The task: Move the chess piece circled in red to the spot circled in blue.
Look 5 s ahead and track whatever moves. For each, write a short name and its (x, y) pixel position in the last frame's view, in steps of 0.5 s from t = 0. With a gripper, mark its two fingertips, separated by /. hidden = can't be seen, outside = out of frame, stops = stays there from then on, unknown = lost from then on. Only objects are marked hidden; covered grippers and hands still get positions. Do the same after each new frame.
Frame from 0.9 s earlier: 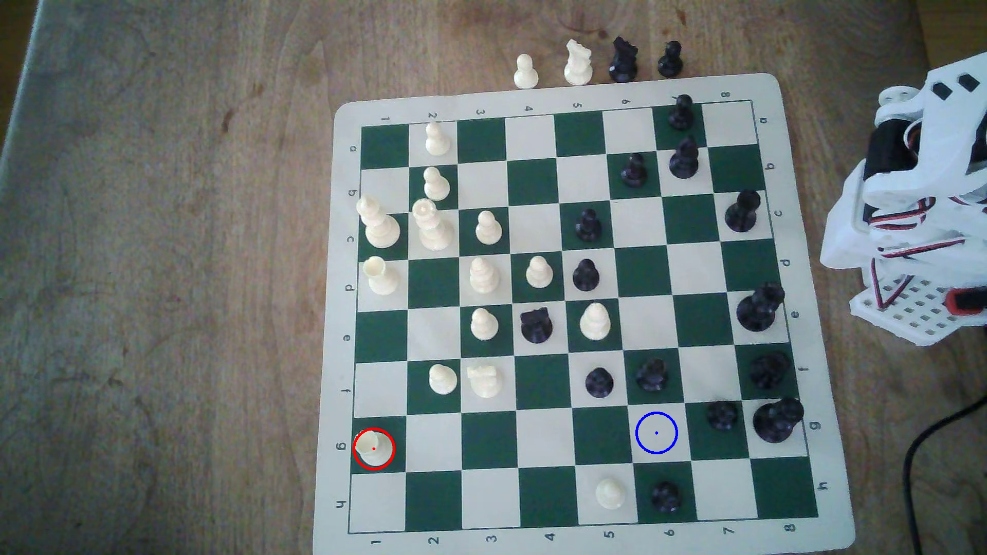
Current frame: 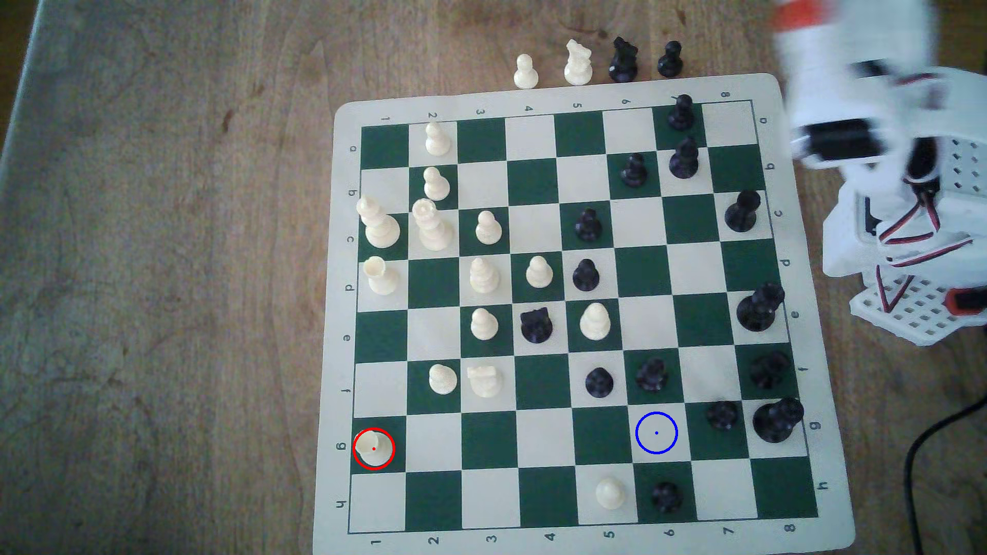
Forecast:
white rook: (372, 447) (372, 447) (372, 447) (372, 447) (372, 447) (372, 447) (372, 447) (372, 447) (372, 442) (382, 435) (487, 428)
gripper: (766, 8)/(766, 8) (564, 186)/(564, 186) (499, 366)/(498, 366) (421, 419)/(416, 405) (388, 428)/(381, 402) (378, 444)/(371, 419) (369, 449)/(363, 426) (359, 453)/(354, 432) (364, 453)/(360, 437) (370, 454)/(366, 441) (485, 448)/(479, 435)

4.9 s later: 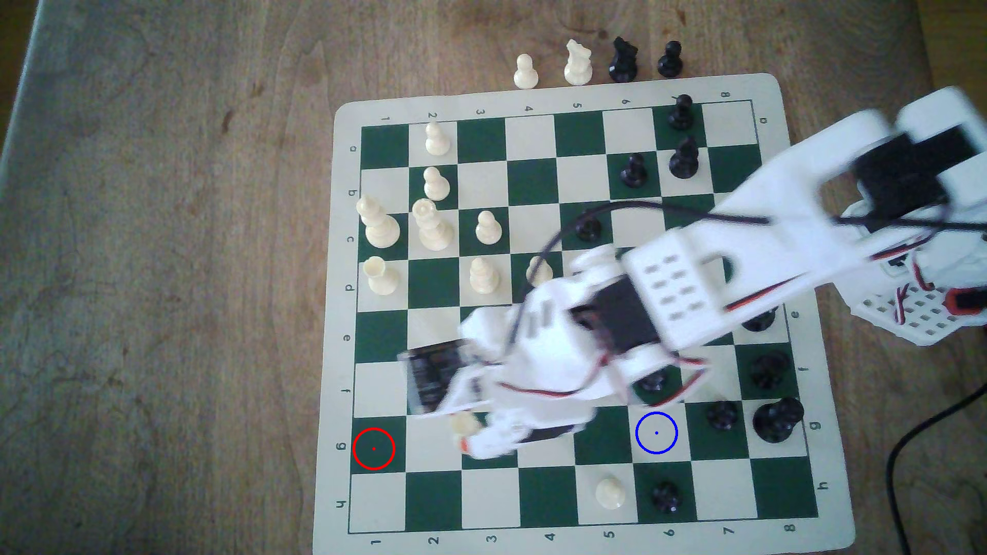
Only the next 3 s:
white rook: (469, 427) (559, 430) (617, 426) (645, 424) (655, 428) stops
gripper: (453, 446)/(448, 433) (564, 440)/(557, 427) (616, 444)/(608, 431) (638, 433)/(629, 421) (647, 442)/(638, 430) (652, 446)/(643, 435) (651, 446)/(637, 427)

